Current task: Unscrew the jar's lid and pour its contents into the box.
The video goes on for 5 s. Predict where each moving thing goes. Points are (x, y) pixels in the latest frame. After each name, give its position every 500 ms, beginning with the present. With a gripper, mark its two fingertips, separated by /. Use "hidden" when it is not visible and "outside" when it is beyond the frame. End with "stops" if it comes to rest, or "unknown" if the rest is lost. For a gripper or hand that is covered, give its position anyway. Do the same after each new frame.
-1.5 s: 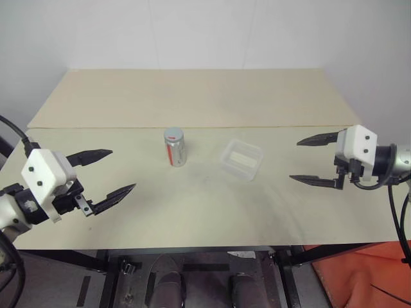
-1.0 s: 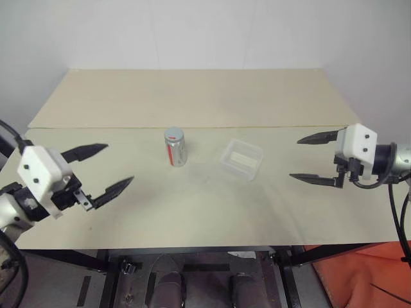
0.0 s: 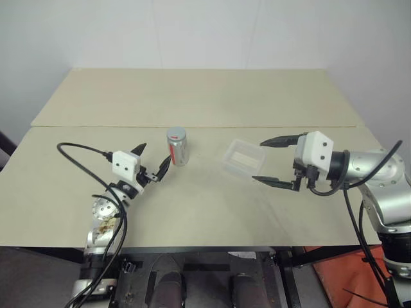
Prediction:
silver jar with red stripe: (179, 149) (179, 149) (179, 149) (181, 150) (191, 156) (201, 161) (205, 164) (208, 166) (208, 167) (211, 172) (217, 185)
gray lid with red arrow: (177, 134) (177, 134) (177, 134) (179, 135) (191, 141) (202, 146) (207, 149) (210, 150) (210, 151) (213, 157) (221, 173)
left gripper: (146, 143)/(171, 155) (155, 140)/(178, 152) (163, 138)/(185, 149) (173, 139)/(191, 149) (185, 146)/(200, 156) (196, 153)/(210, 162) (200, 156)/(214, 166) (202, 157)/(216, 169) (203, 158)/(217, 169) (206, 163)/(219, 176) (214, 177)/(225, 192)
right gripper: (259, 144)/(251, 176) (261, 143)/(252, 174) (263, 142)/(253, 173) (262, 138)/(249, 168) (241, 134)/(224, 161) (220, 130)/(200, 153) (215, 131)/(194, 154) (211, 132)/(191, 155) (209, 138)/(195, 155) (209, 144)/(200, 164) (208, 162)/(214, 188)

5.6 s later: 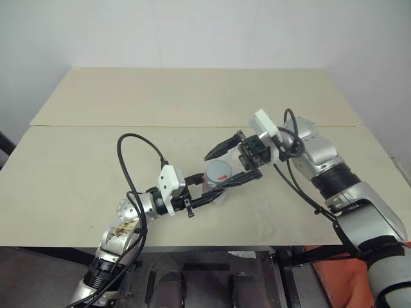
silver jar with red stripe: (216, 185) (206, 180) (208, 167) (208, 166) (208, 166) (207, 168) (207, 171) (207, 171) (208, 170) (209, 171) (211, 176)
gray lid with red arrow: (218, 171) (209, 167) (210, 153) (210, 152) (210, 152) (209, 154) (209, 157) (210, 157) (211, 157) (211, 157) (214, 163)
left gripper: (213, 175)/(225, 190) (203, 169)/(215, 182) (203, 157)/(216, 168) (203, 157)/(216, 168) (202, 157)/(216, 169) (202, 159)/(216, 170) (203, 162)/(216, 172) (203, 162)/(216, 173) (203, 161)/(217, 173) (204, 162)/(218, 174) (208, 167)/(220, 180)
right gripper: (204, 159)/(214, 187) (235, 130)/(239, 167) (221, 128)/(198, 149) (217, 132)/(194, 153) (213, 136)/(192, 155) (210, 140)/(196, 153) (210, 142)/(201, 151) (214, 138)/(195, 161) (212, 141)/(195, 160) (209, 145)/(196, 161) (208, 151)/(201, 171)

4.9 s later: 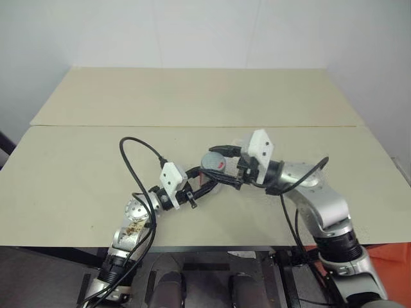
silver jar with red stripe: (211, 175) (215, 179) (214, 177) (216, 176) (215, 175) (212, 174) (208, 173) (202, 171) (196, 169) (196, 169) (200, 169)
gray lid with red arrow: (213, 162) (216, 166) (216, 164) (218, 163) (217, 161) (214, 161) (210, 159) (203, 157) (196, 155) (195, 155) (200, 155)
left gripper: (207, 167)/(220, 179) (211, 170)/(223, 183) (210, 169)/(224, 181) (212, 167)/(226, 180) (211, 166)/(224, 178) (207, 166)/(220, 178) (203, 165)/(216, 177) (197, 163)/(211, 174) (191, 161)/(205, 171) (190, 161)/(205, 170) (195, 161)/(209, 172)
right gripper: (209, 150)/(199, 169) (204, 155)/(210, 179) (207, 152)/(213, 179) (221, 139)/(221, 174) (223, 131)/(215, 165) (212, 137)/(196, 164) (213, 139)/(195, 164) (217, 138)/(199, 164) (221, 138)/(204, 164) (234, 138)/(216, 164) (209, 136)/(192, 165)

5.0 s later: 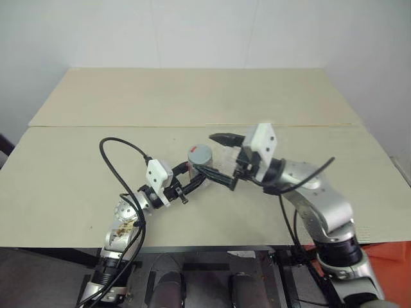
right gripper: (209, 136)/(192, 165) (199, 131)/(181, 157) (201, 132)/(183, 157) (205, 136)/(187, 161) (213, 137)/(196, 161) (223, 138)/(205, 162) (214, 141)/(199, 168) (205, 138)/(190, 165) (199, 140)/(185, 165) (198, 143)/(186, 164) (197, 143)/(185, 164)

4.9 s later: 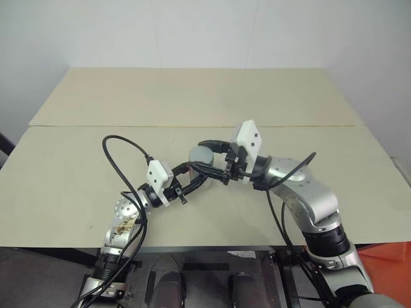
silver jar with red stripe: (200, 169) (200, 169) (200, 169) (198, 166) (197, 164) (204, 140) (226, 124) (240, 127) (246, 118) (230, 102) (207, 118)
gray lid with red arrow: (201, 156) (196, 157) (259, 126) (276, 176) (282, 195) (283, 198) (287, 200) stops
left gripper: (195, 161)/(209, 174) (195, 162)/(209, 175) (194, 161)/(209, 172) (192, 158)/(207, 169) (191, 156)/(206, 167) (198, 134)/(212, 145) (226, 116)/(232, 129) (241, 122)/(249, 128) (245, 114)/(255, 115) (223, 97)/(237, 104) (199, 114)/(215, 120)
right gripper: (198, 143)/(186, 164) (192, 143)/(182, 164) (259, 113)/(244, 128) (275, 165)/(262, 177) (282, 184)/(265, 199) (283, 173)/(266, 190) (287, 162)/(268, 181) (294, 168)/(273, 186) (300, 170)/(277, 187) (298, 167)/(275, 185) (287, 163)/(266, 181)

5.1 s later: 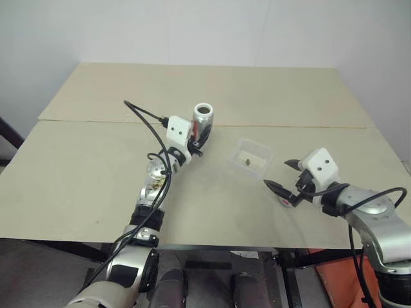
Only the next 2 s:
silver jar with red stripe: (202, 123) (195, 142) (192, 145) stops
left gripper: (195, 119)/(211, 124) (188, 139)/(203, 143) (183, 141)/(202, 148) (177, 145)/(201, 155) (173, 151)/(196, 160)

